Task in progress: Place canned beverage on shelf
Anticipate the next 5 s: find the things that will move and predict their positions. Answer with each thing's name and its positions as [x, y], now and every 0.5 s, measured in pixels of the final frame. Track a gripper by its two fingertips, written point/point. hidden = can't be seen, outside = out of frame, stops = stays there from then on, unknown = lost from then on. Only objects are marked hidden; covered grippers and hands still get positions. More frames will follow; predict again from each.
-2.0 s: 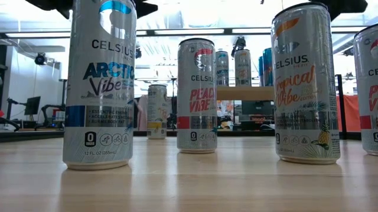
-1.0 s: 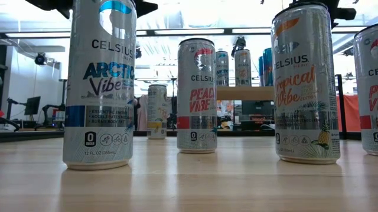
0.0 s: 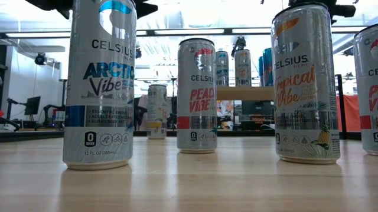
robot's left gripper: [157, 8]/outside [157, 8]/outside [157, 9]/outside [157, 9]/outside [158, 10]/[154, 1] [158, 10]/[154, 1] [161, 14]/[158, 6] [161, 10]/[158, 3] [157, 19]/[156, 15] stops
robot's right gripper: [309, 46]/[309, 46] [301, 43]/[301, 43] [308, 47]/[308, 47] [305, 53]/[305, 53] [302, 54]/[302, 54] [299, 49]/[299, 49] [283, 40]/[283, 40] [269, 50]/[269, 50] [267, 64]/[267, 64] [266, 62]/[266, 62] [278, 56]/[278, 56]

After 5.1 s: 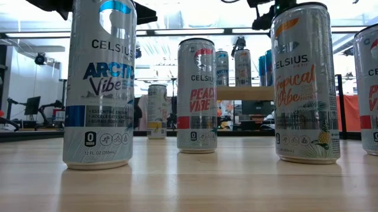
white and yellow Celsius can: [157, 112] [157, 112] [157, 112] [157, 112] [157, 112] [157, 112] [157, 112] [157, 112] [157, 112] [154, 105] [151, 98]
robot's left gripper: [157, 19]/[156, 15] [157, 19]/[156, 16] [157, 19]/[156, 16] [156, 26]/[155, 18] [150, 46]/[146, 34] [147, 52]/[146, 44] [124, 61]/[121, 49] [148, 44]/[148, 36] [158, 78]/[162, 77] [162, 91]/[165, 90] [164, 110]/[168, 111]
robot's right gripper: [277, 57]/[277, 57] [274, 63]/[274, 63] [271, 57]/[271, 57] [245, 24]/[245, 24] [232, 35]/[232, 35] [228, 39]/[228, 39] [224, 50]/[224, 50] [222, 50]/[222, 50] [222, 50]/[222, 50] [223, 51]/[223, 51] [220, 44]/[220, 44]

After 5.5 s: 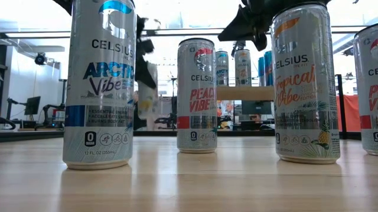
white and yellow Celsius can: [148, 90] [148, 33] [154, 20] [157, 23] [157, 25] [156, 28] [159, 29] [160, 29] [164, 29] [166, 31] [170, 30]
robot's left gripper: [153, 90]/[155, 88] [154, 31]/[151, 22] [160, 12]/[154, 1] [163, 14]/[157, 3] [165, 17]/[160, 5] [166, 23]/[163, 12] [167, 24]/[165, 16] [168, 24]/[167, 16] [170, 21]/[170, 14] [173, 23]/[173, 16] [172, 15]/[171, 6]
robot's right gripper: [218, 38]/[218, 38] [204, 28]/[204, 28] [184, 19]/[187, 25] [168, 12]/[175, 21] [165, 21]/[172, 28] [163, 28]/[170, 35] [163, 27]/[171, 33] [162, 28]/[170, 34] [161, 26]/[171, 32] [164, 31]/[173, 35] [167, 31]/[176, 36]

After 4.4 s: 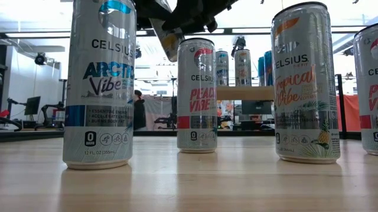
white and yellow Celsius can: [166, 30] [167, 32] [180, 21] [223, 18] [241, 43] [247, 58] [246, 62] stops
robot's left gripper: [173, 23]/[173, 16] [173, 18]/[173, 9] [162, 3]/outside outside [145, 7]/[143, 1] [149, 15]/[149, 11] stops
robot's right gripper: [163, 30]/[172, 34] [167, 32]/[176, 37] [182, 28]/[191, 31] [217, 18]/[226, 24] [238, 49]/[251, 52] [241, 62]/[254, 64] [239, 69]/[254, 70] [236, 61]/[254, 62] [234, 45]/[251, 45] [227, 18]/[244, 19] [234, 36]/[239, 37]

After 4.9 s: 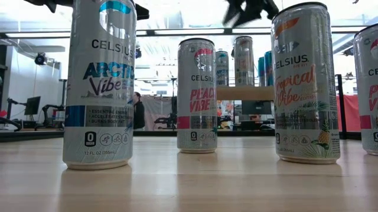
robot's left gripper: [149, 17]/[149, 14] [149, 17]/[149, 14] [149, 17]/[149, 15] [149, 17]/[149, 15] [149, 18]/[149, 15] [150, 19]/[149, 17] [153, 22]/[152, 21] [154, 22]/[154, 21] [154, 24]/[154, 21] [156, 5]/outside outside
robot's right gripper: [223, 25]/[231, 27] [238, 44]/[238, 44] [241, 51]/[241, 51] [240, 48]/[240, 48] [240, 48]/[240, 48] [261, 53]/[261, 53] [257, 55]/[257, 55] [252, 58]/[252, 58] [246, 50]/[247, 50] [230, 19]/[230, 20] outside

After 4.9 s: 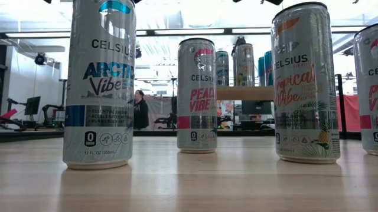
Celsius Peach Vibe can: [197, 95] [197, 95] [197, 95] [197, 95] [197, 96] [199, 97] [199, 78] [200, 47] [211, 41] [222, 35] [221, 44]
robot's left gripper: outside outside [150, 15]/outside [151, 15]/outside [157, 5]/outside [154, 0]/outside outside outside outside outside [156, 1]/[149, 5]
robot's right gripper: [232, 1]/[233, 2] outside [213, 11]/[215, 21] [193, 31]/[201, 47] [189, 59]/[200, 69] [190, 68]/[200, 74] [190, 51]/[201, 60] [195, 16]/[206, 31] outside/[220, 0] [217, 19]/[229, 25] [218, 33]/[229, 38]

